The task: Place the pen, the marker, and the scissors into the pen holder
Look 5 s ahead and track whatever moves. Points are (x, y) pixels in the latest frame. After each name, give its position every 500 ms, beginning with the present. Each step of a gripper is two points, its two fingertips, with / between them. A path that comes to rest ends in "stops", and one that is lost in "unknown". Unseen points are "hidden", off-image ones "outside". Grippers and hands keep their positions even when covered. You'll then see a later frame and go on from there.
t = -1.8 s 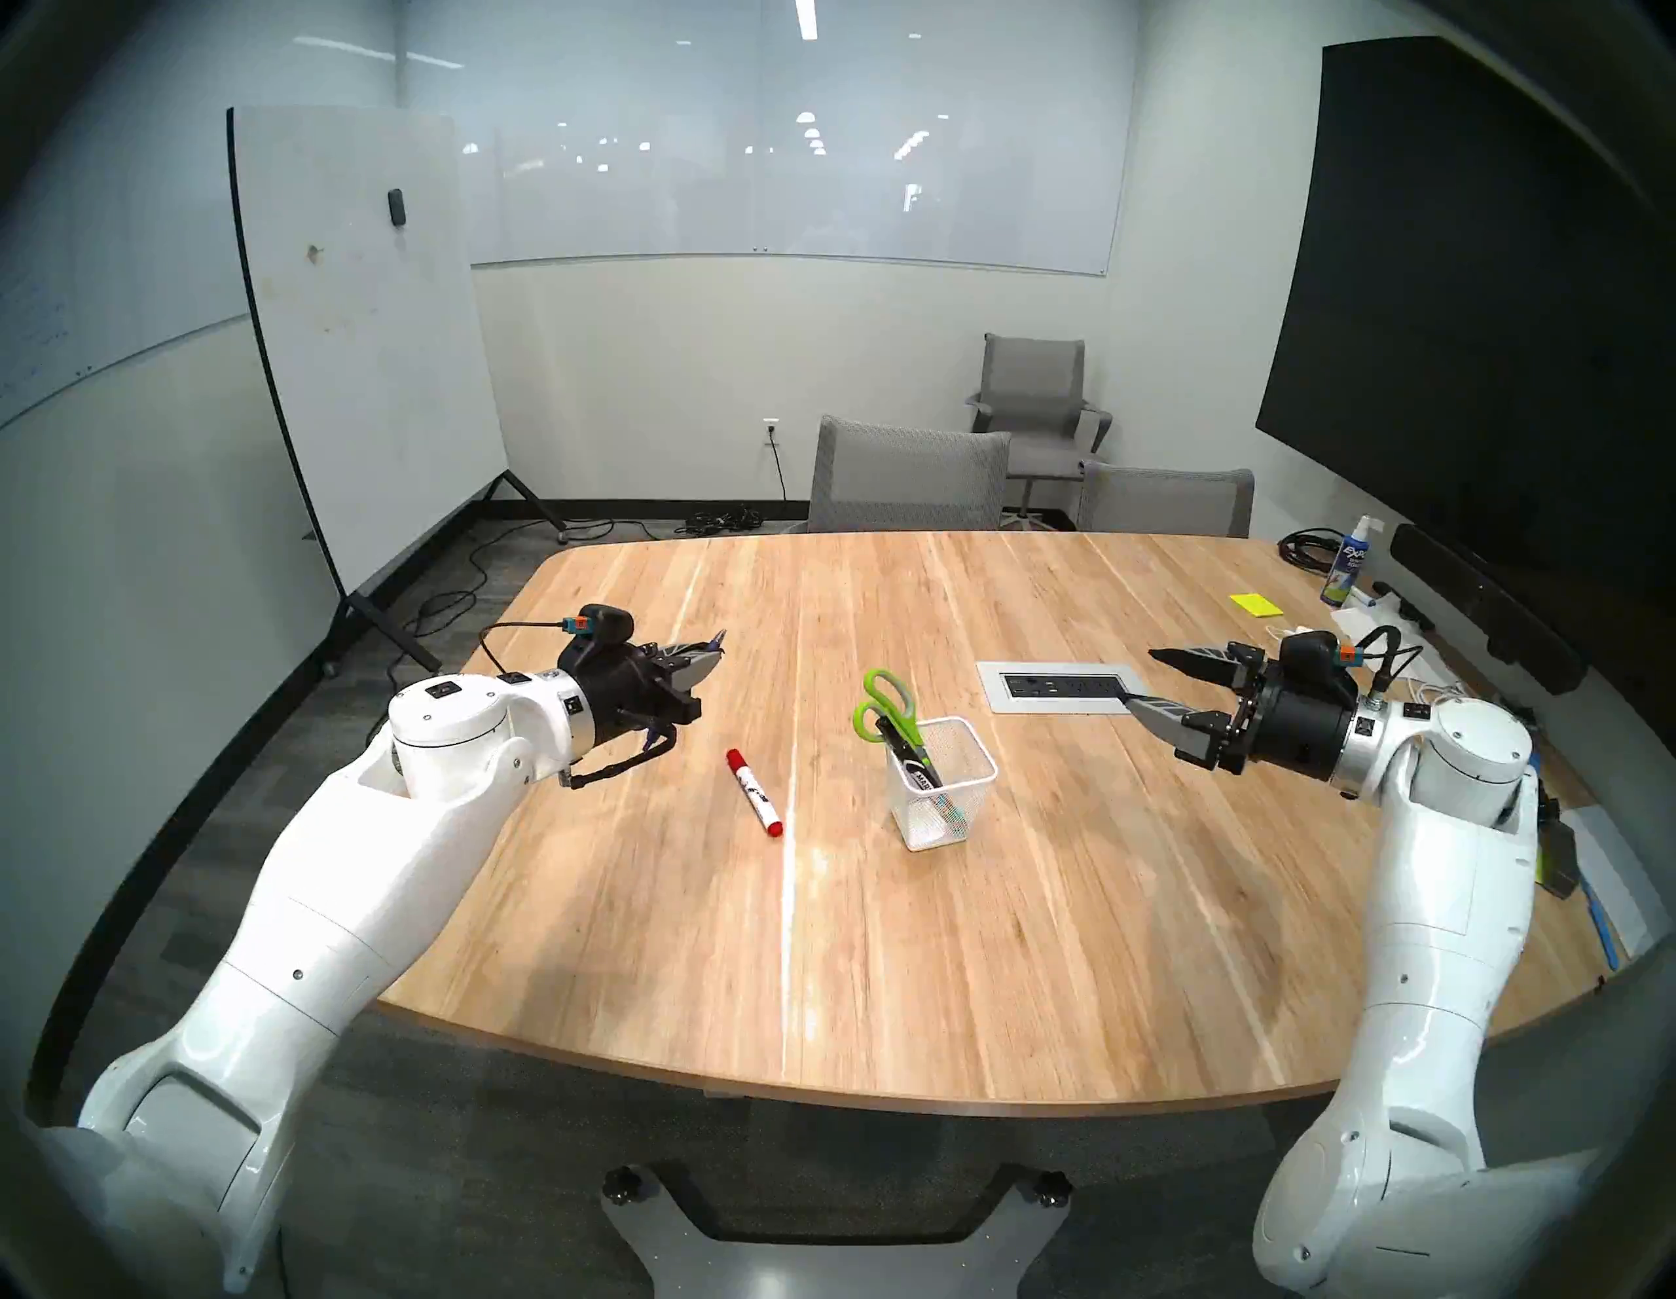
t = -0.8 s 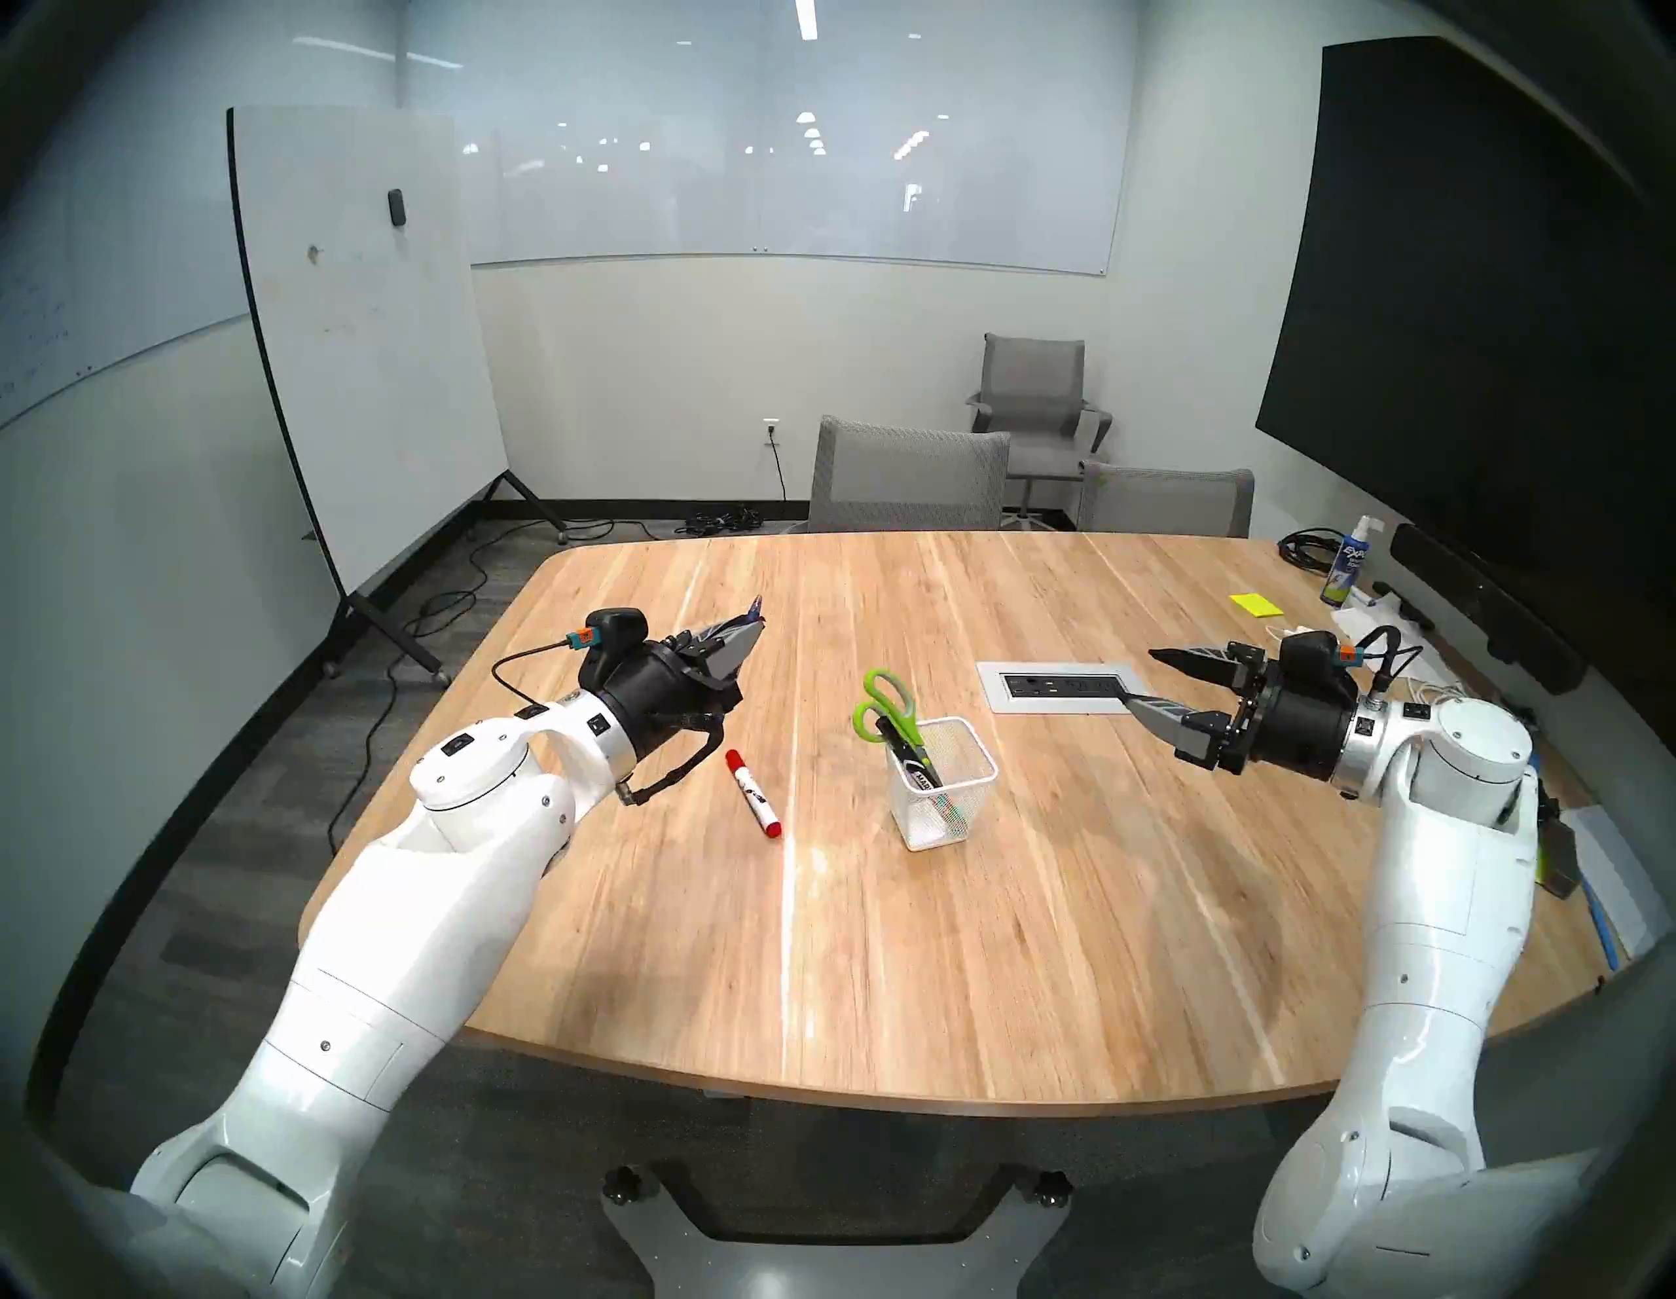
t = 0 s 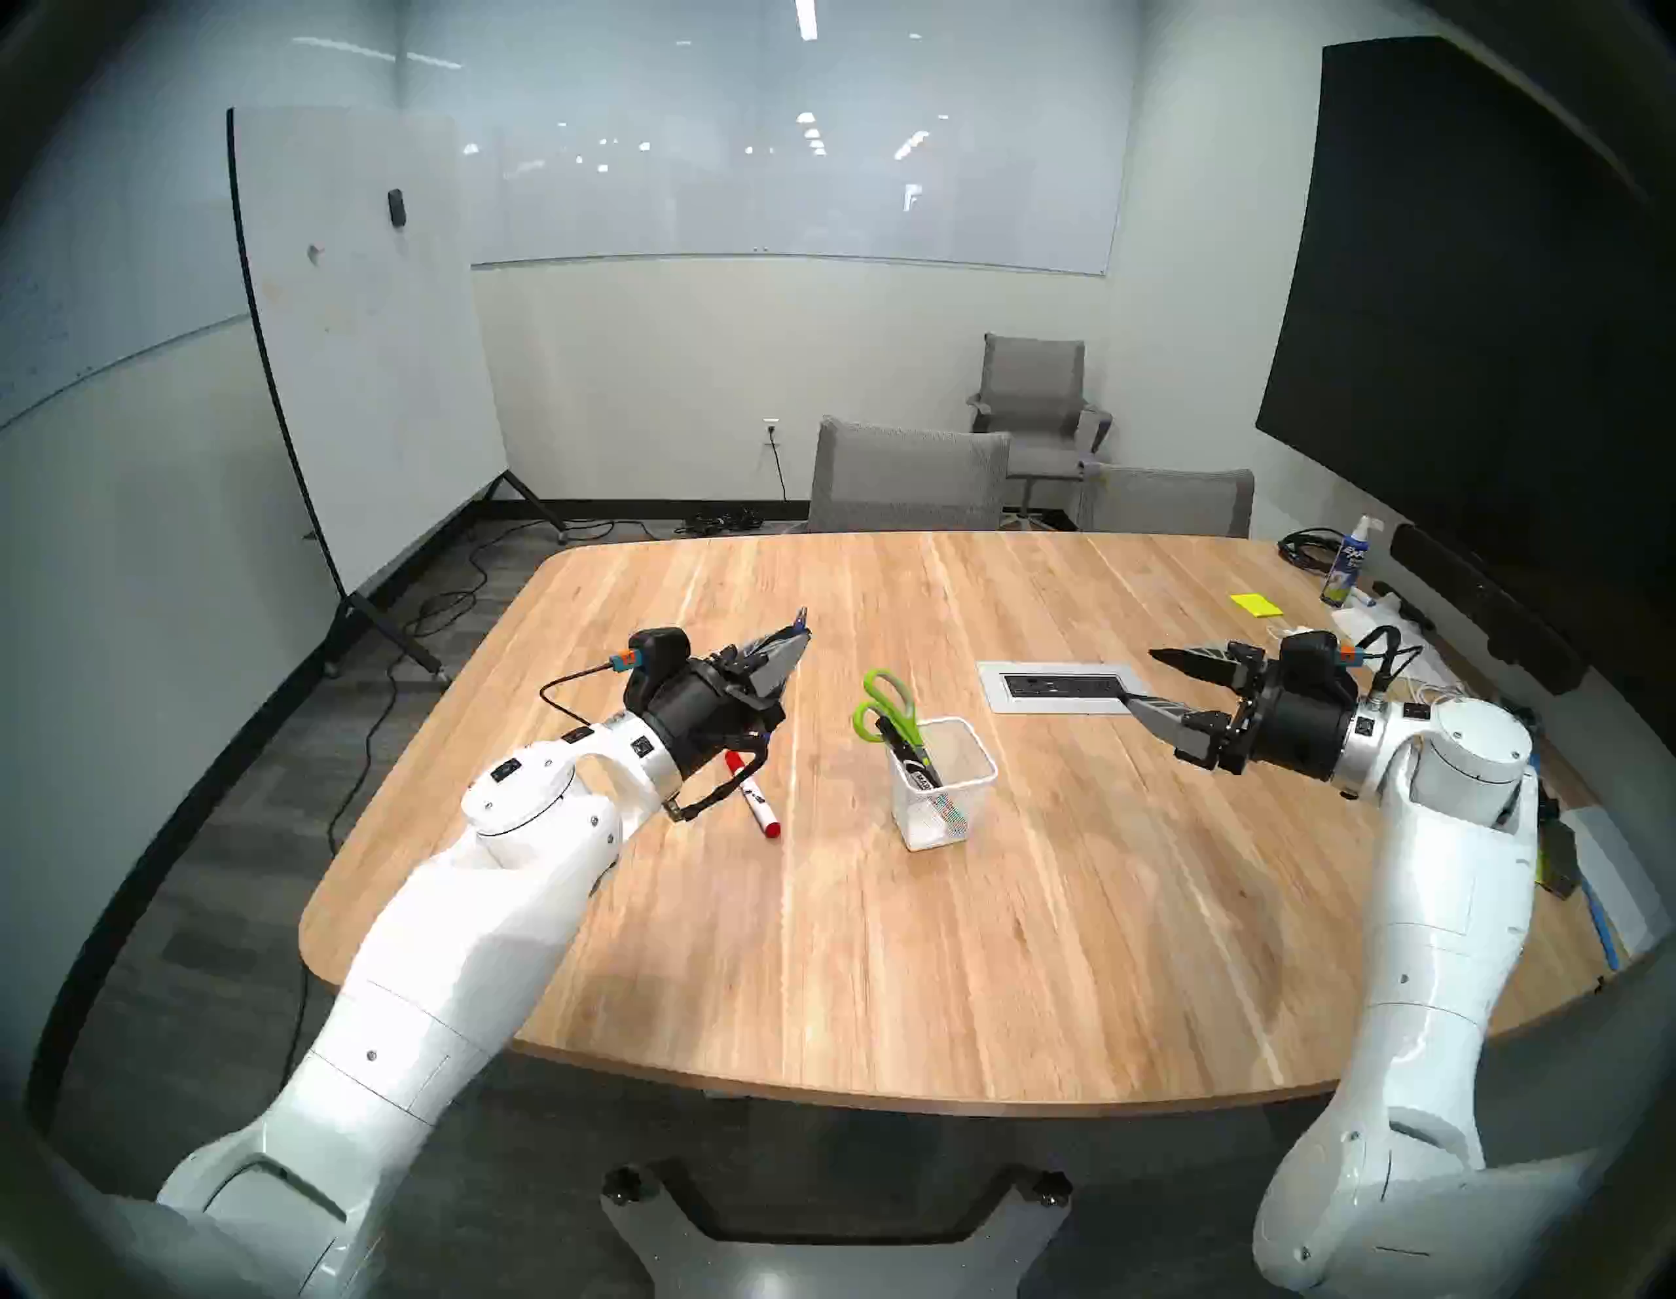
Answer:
blue pen: (783, 644) (807, 649) (794, 615) (795, 582) (822, 581) (854, 587) (886, 598) (919, 610) (927, 635) (935, 652) (941, 658)
robot's left gripper: (803, 628)/(808, 629) (826, 631)/(831, 632) (812, 599)/(817, 599) (810, 555)/(815, 555) (846, 574)/(852, 575) (875, 570)/(881, 571) (904, 566)/(910, 567) (940, 590)/(946, 591) (950, 608)/(955, 609) (957, 640)/(963, 641) (964, 641)/(970, 642)

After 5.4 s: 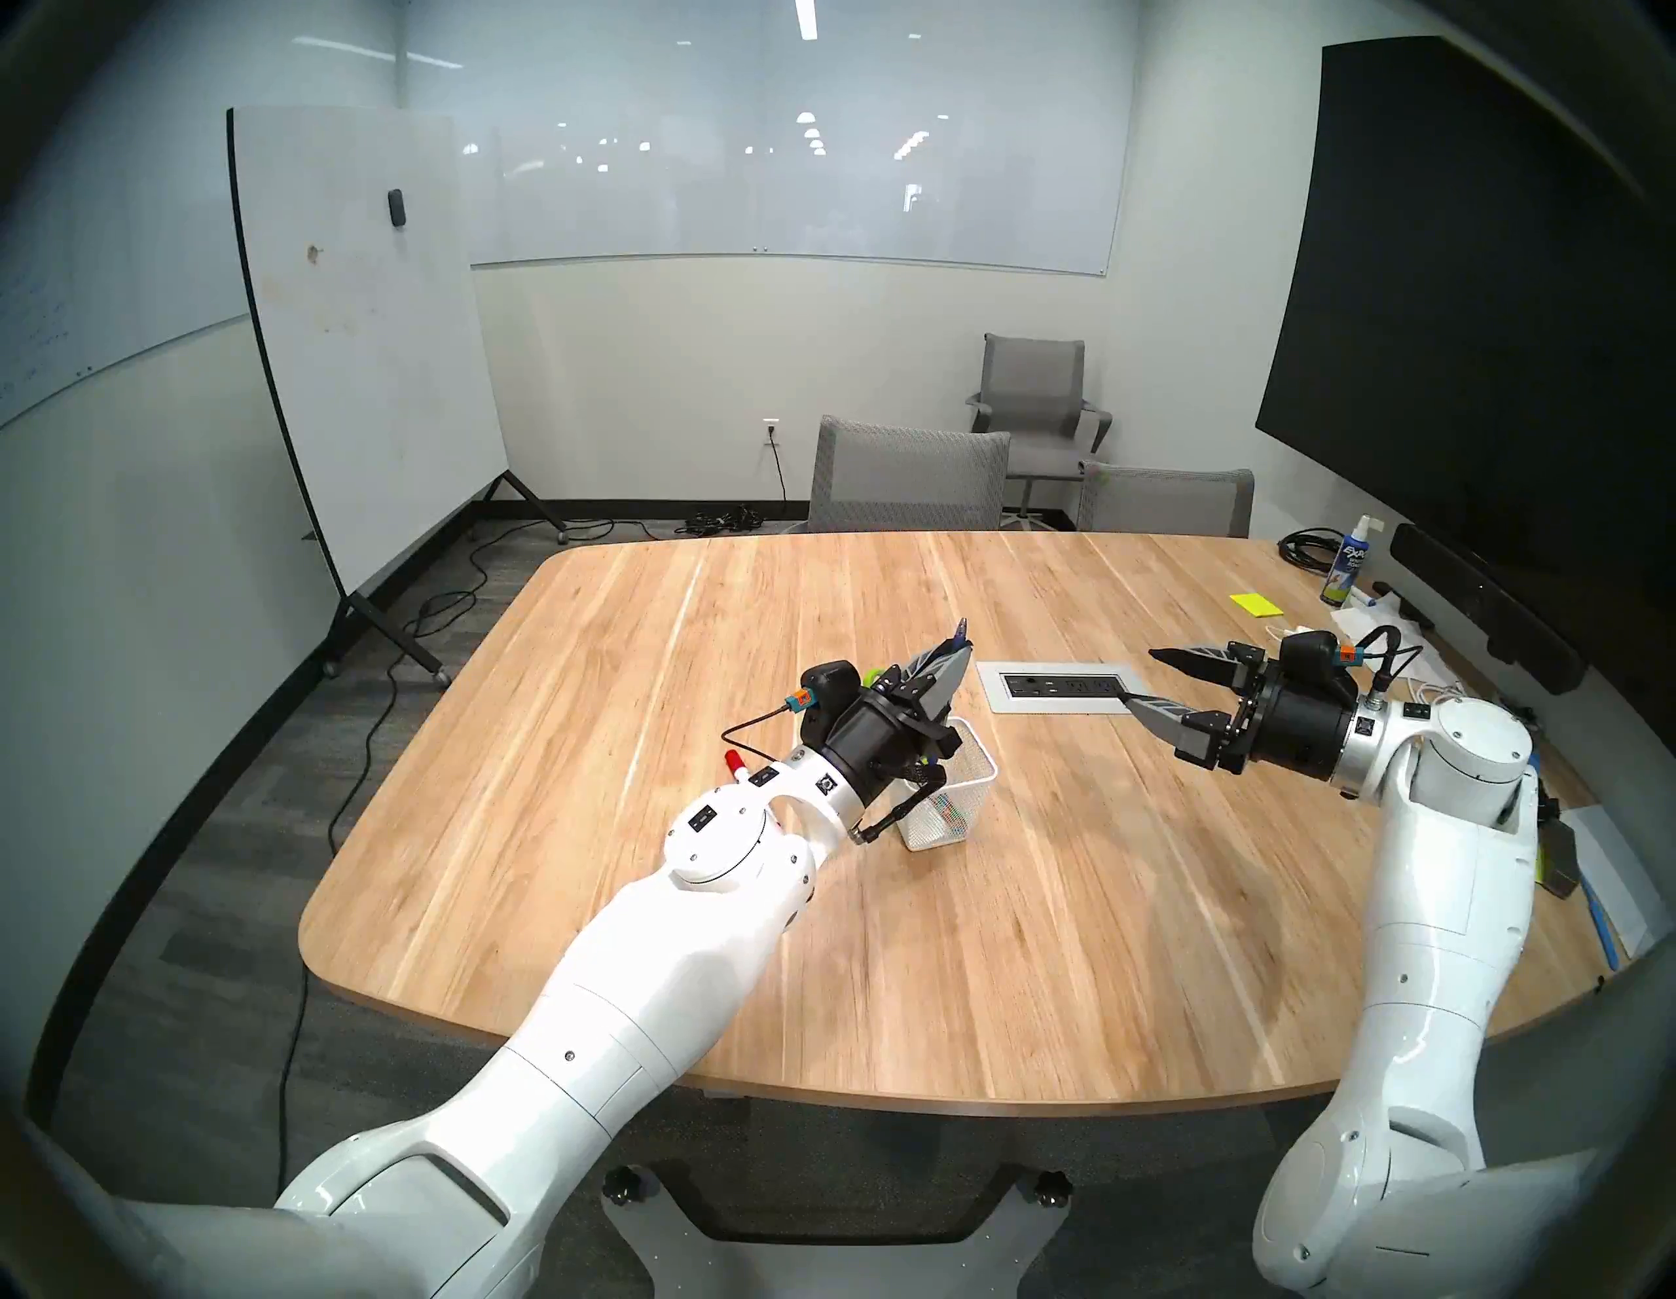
blue pen: (945, 663) (947, 670) (948, 678) (948, 684) (935, 694) (933, 690) (931, 686) (929, 693) (926, 710) (929, 731) (942, 783)
robot's left gripper: (963, 640)/(969, 641) (964, 653)/(969, 654) (965, 654)/(970, 655) (963, 656)/(968, 657) (951, 665)/(956, 666) (936, 655)/(941, 657) (940, 649)/(945, 650) (943, 661)/(948, 663) (937, 684)/(942, 685) (940, 700)/(945, 702) (916, 712)/(975, 732)

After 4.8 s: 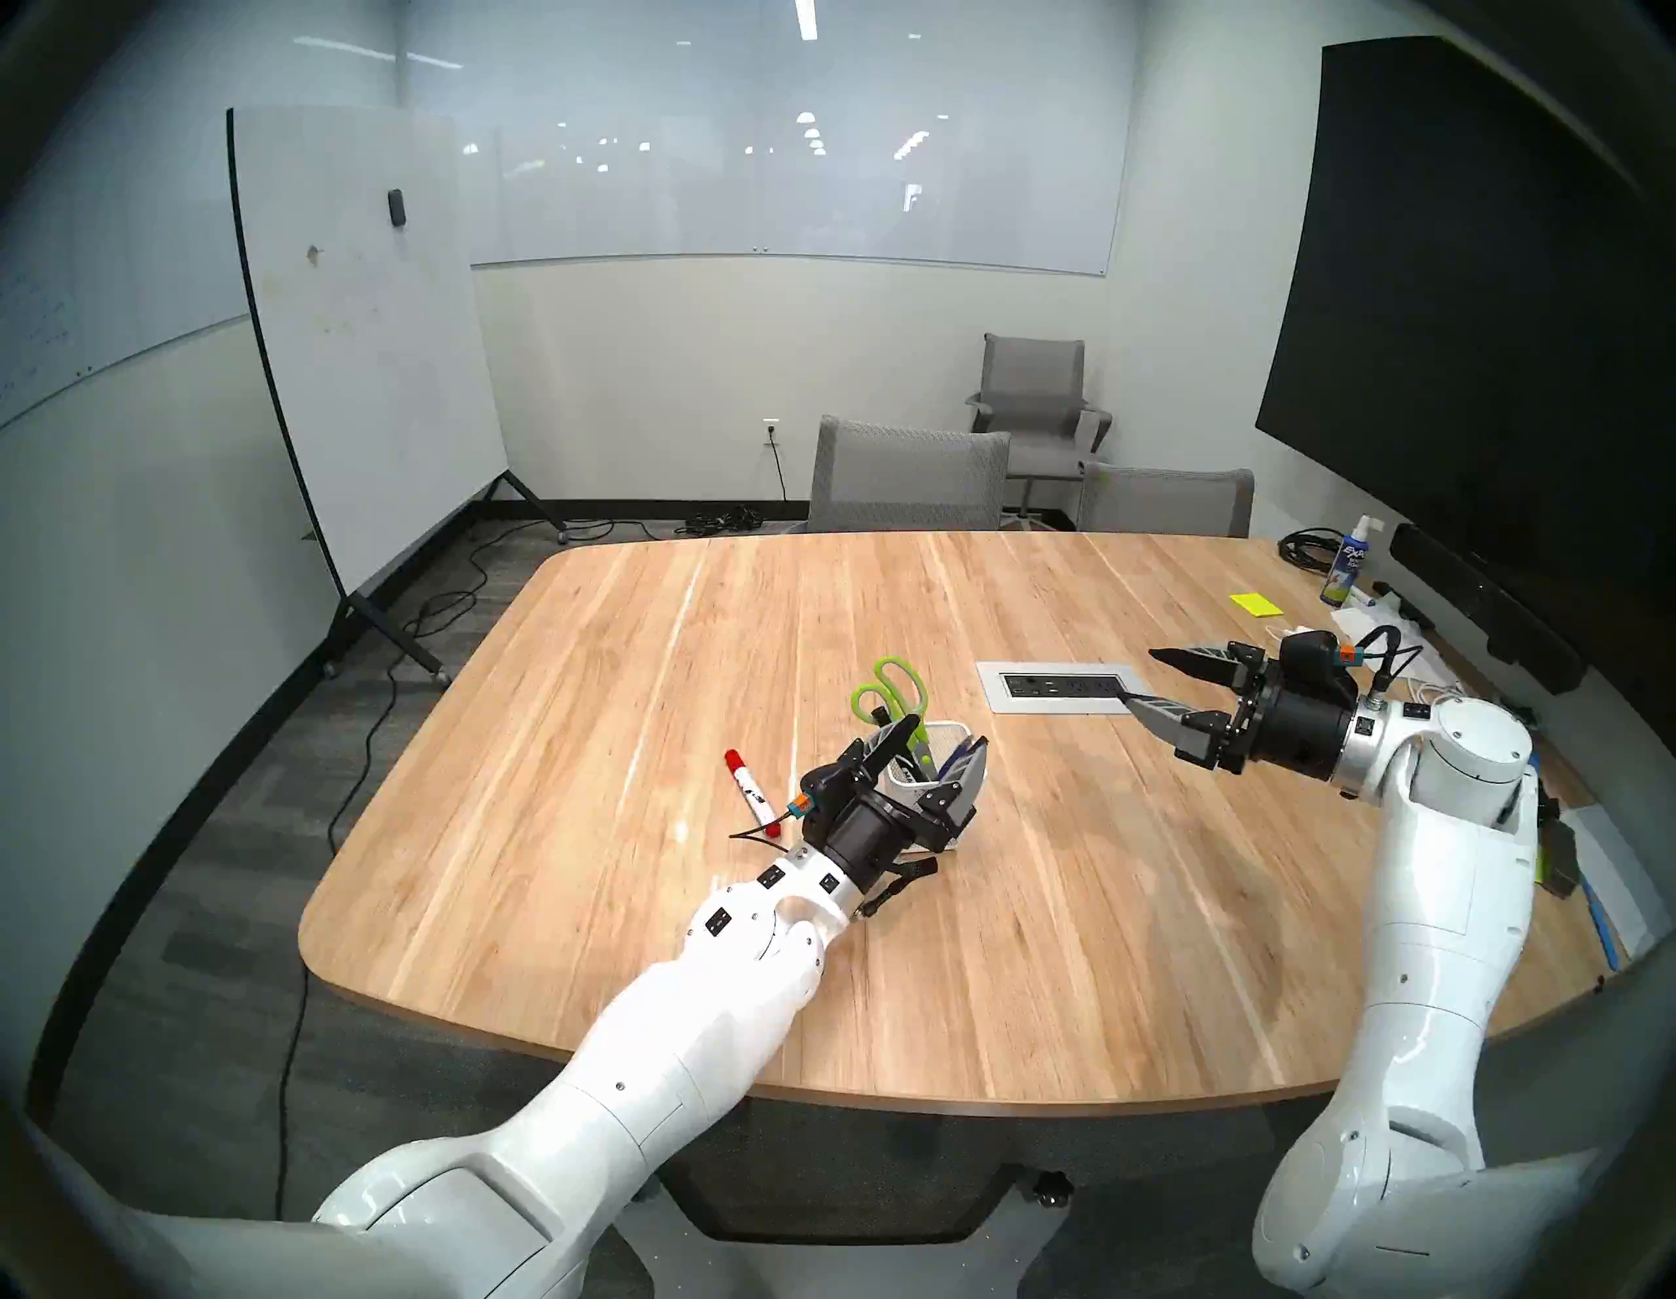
robot's left gripper: (949, 723)/(954, 725) (900, 684)/(960, 704) (841, 656)/(903, 674) (774, 644)/(838, 663) (701, 667)/(768, 682) (683, 750)/(748, 749) (692, 762)/(754, 751) (719, 784)/(784, 773) (736, 787)/(802, 775) (721, 794)/(787, 783) (752, 787)/(761, 785)

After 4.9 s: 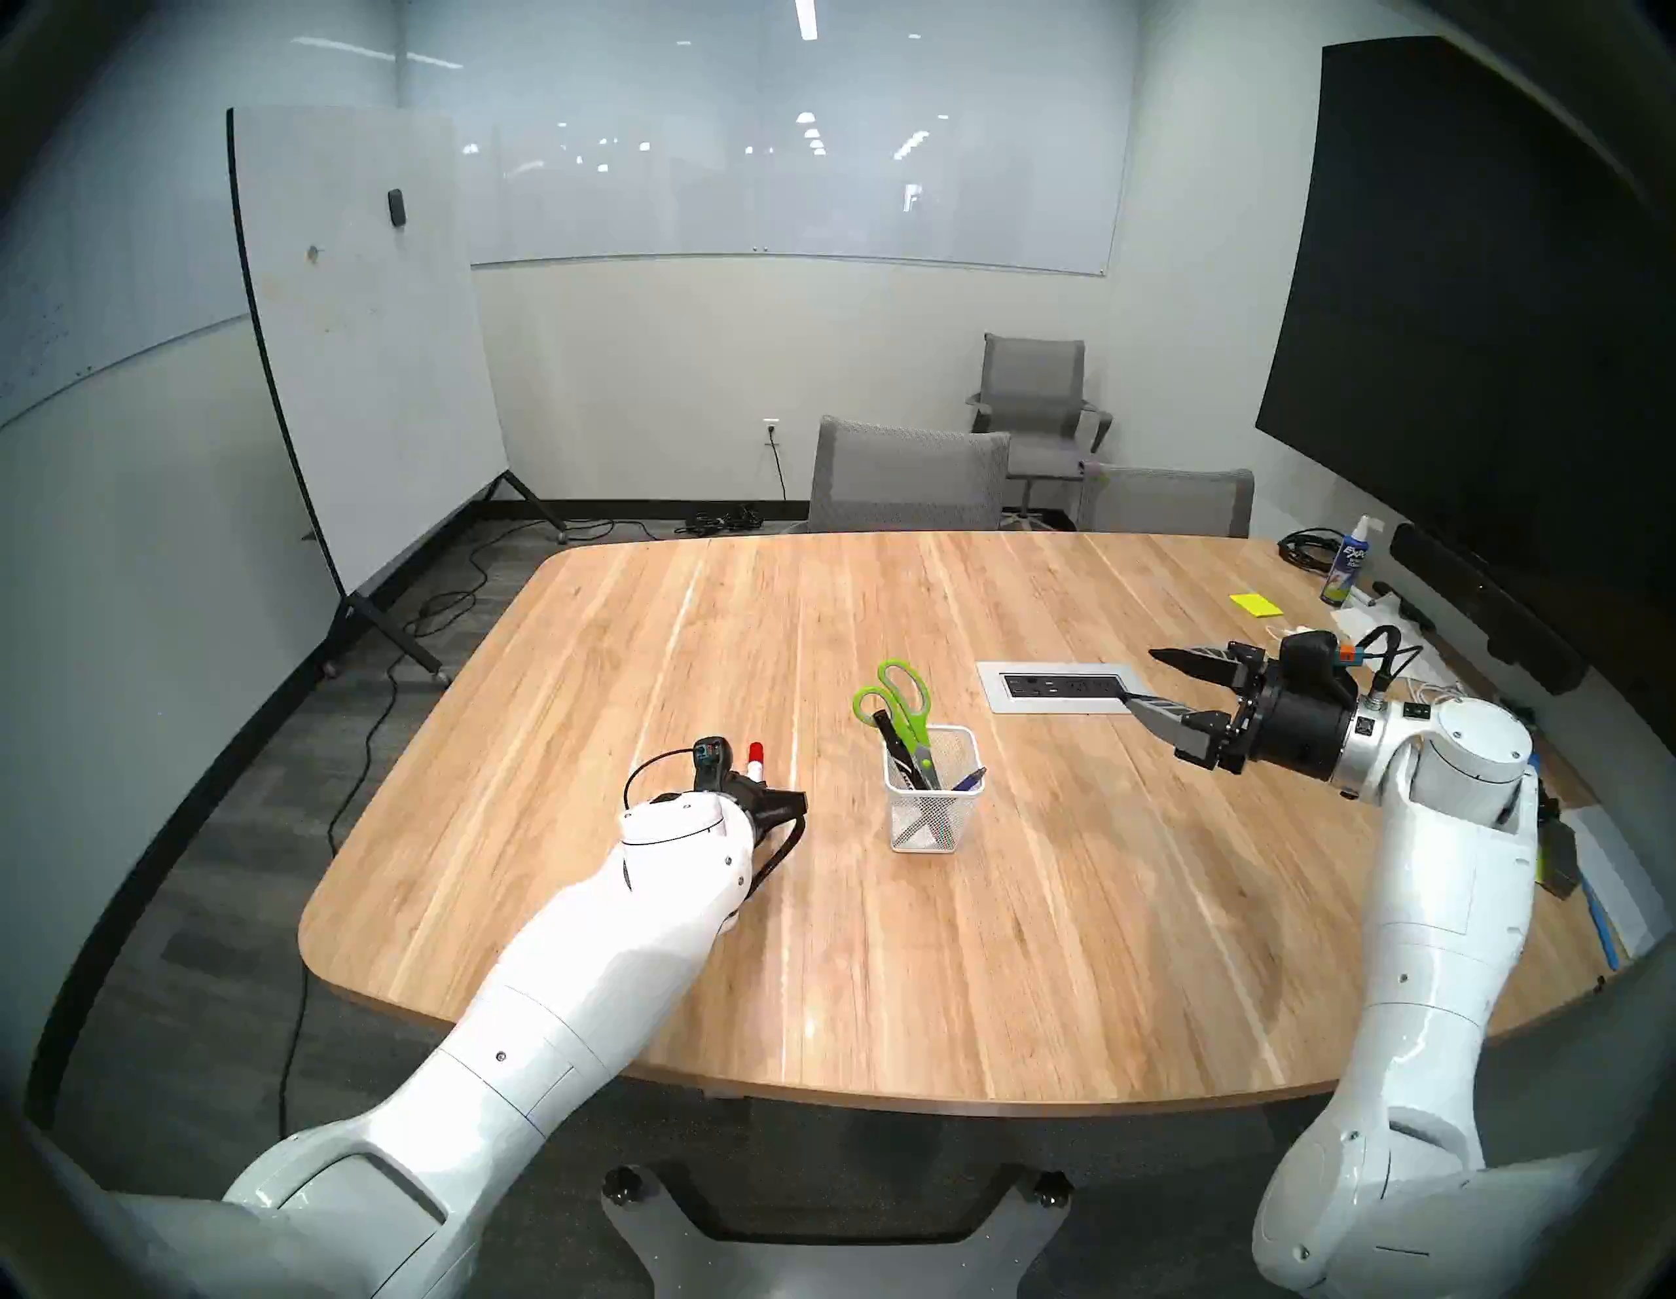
red and white marker: (754, 786) (747, 742) (740, 699) (731, 686) (724, 707) (729, 714) (748, 707) (772, 699) (820, 689) (856, 660) (892, 632)
robot's left gripper: (752, 787)/(761, 785) (762, 754)/(772, 754) (741, 692)/(752, 692) (727, 690)/(737, 691) (715, 718)/(725, 720) (725, 725)/(733, 728) (745, 718)/(753, 721) (770, 706)/(778, 709) (819, 692)/(828, 696) (833, 660)/(842, 663) (884, 624)/(894, 628)

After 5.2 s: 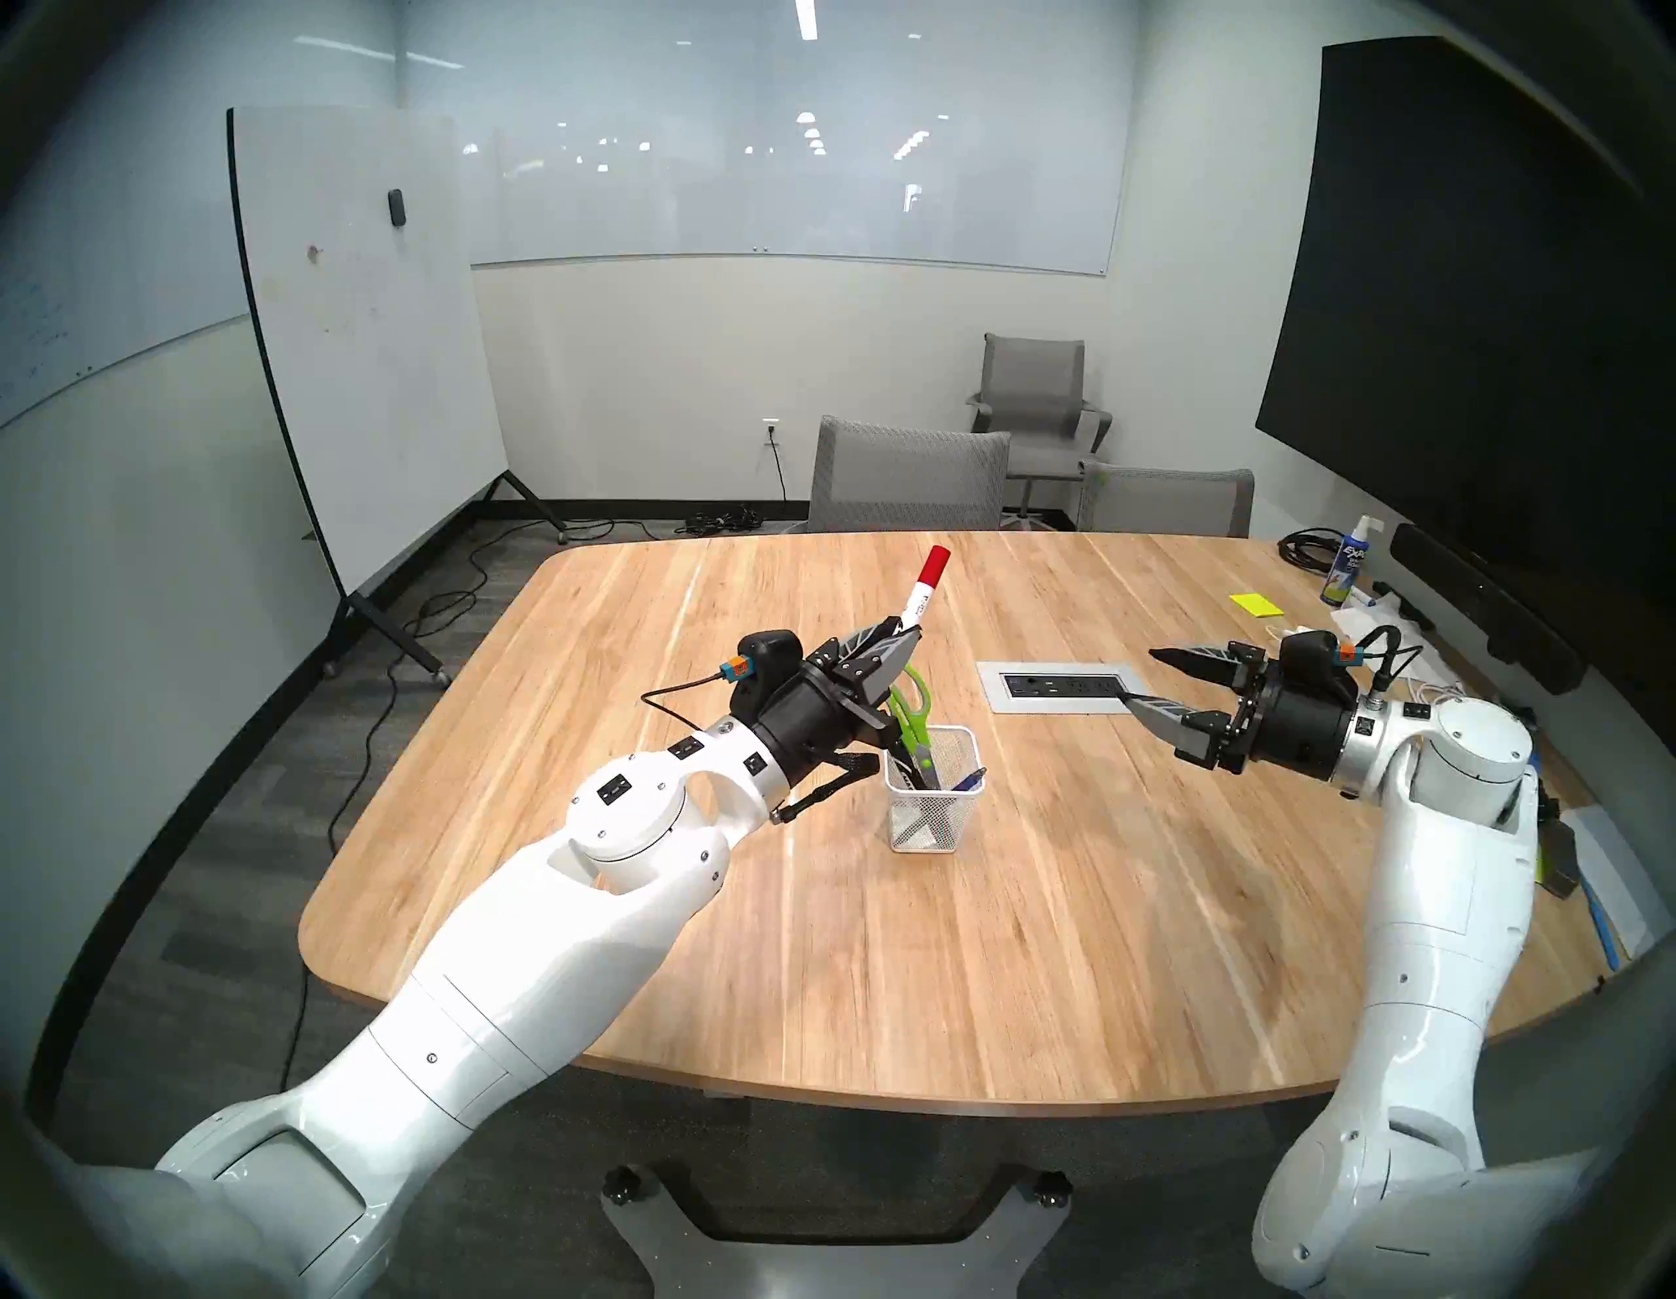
robot's right gripper: (1155, 657)/(1123, 697) (1155, 657)/(1123, 697) (1155, 657)/(1123, 697) (1155, 657)/(1123, 697) (1159, 652)/(1126, 689) (1129, 642)/(1093, 677) (1101, 636)/(1063, 670) (1080, 623)/(1042, 655) (1040, 603)/(1000, 634) (1039, 593)/(999, 621) (1018, 579)/(978, 605)

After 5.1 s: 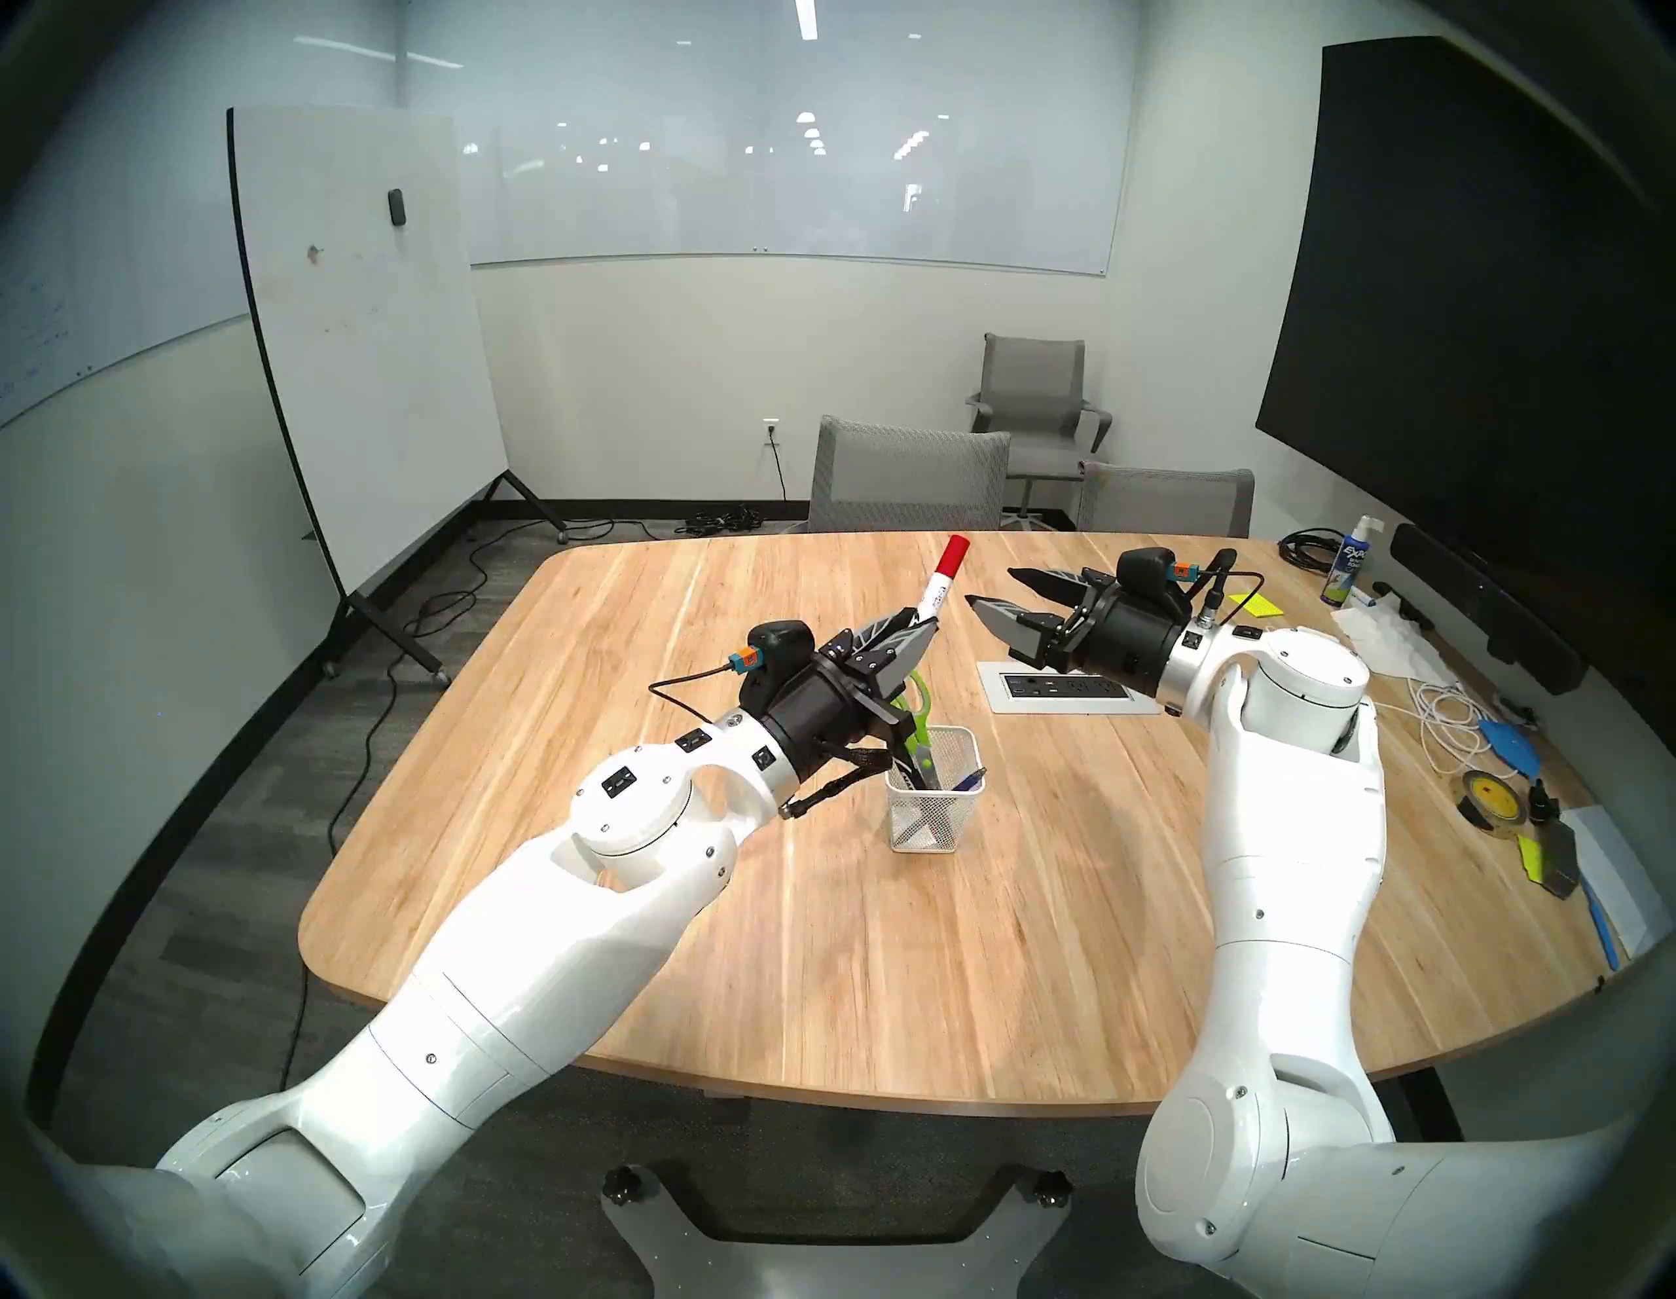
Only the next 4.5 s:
robot's right gripper: (1013, 574)/(972, 600) (997, 563)/(955, 588) (981, 552)/(939, 577) (966, 536)/(924, 562) (988, 531)/(943, 553) (1070, 562)/(1026, 584) (1091, 610)/(1049, 638) (1085, 614)/(1043, 644) (1087, 615)/(1045, 645) (1167, 617)/(1122, 647)

